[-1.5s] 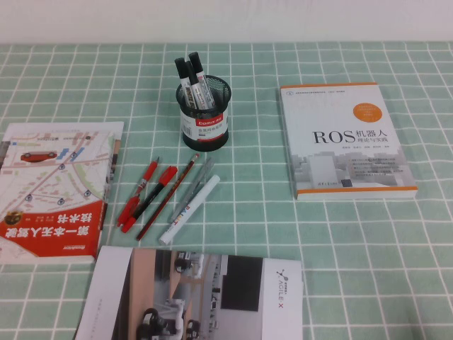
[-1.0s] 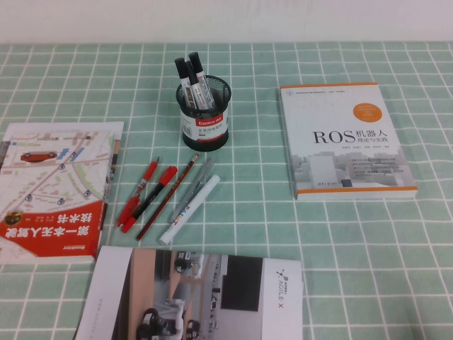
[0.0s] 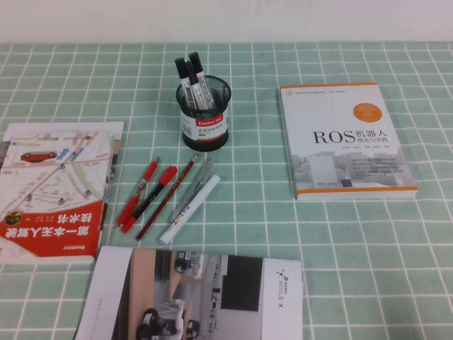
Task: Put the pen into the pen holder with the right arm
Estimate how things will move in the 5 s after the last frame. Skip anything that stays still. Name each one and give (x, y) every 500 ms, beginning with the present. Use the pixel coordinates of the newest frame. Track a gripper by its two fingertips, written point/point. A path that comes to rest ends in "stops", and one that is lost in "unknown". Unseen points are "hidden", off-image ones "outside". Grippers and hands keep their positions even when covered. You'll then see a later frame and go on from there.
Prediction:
white paint marker: (190, 210) (190, 210) (190, 210) (190, 210) (190, 210) (190, 210) (190, 210) (199, 214) (207, 215) (212, 215) (229, 190)
robot's right gripper: outside outside outside (447, 243)/(447, 243) (322, 203)/(322, 203) (209, 194)/(211, 194) (181, 201)/(207, 202) (193, 207)/(219, 205) (201, 215)/(215, 214) (207, 217)/(216, 216) (219, 186)/(228, 184)

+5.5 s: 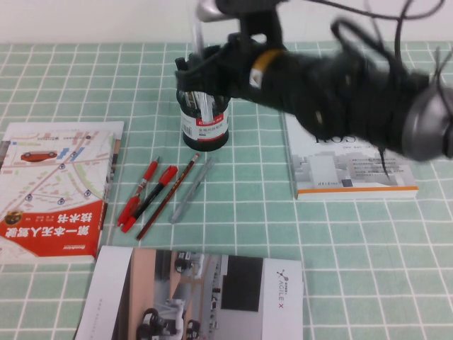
white paint marker: (202, 71) (211, 48) (212, 64) (212, 81) (209, 99) stops
robot's right gripper: (196, 62)/(205, 61) (204, 33)/(212, 30) (208, 62)/(216, 60) (208, 72)/(216, 69) (203, 85)/(223, 78) (217, 49)/(218, 49) (271, 67)/(271, 67) (346, 158)/(346, 158) (349, 158)/(349, 158) outside outside

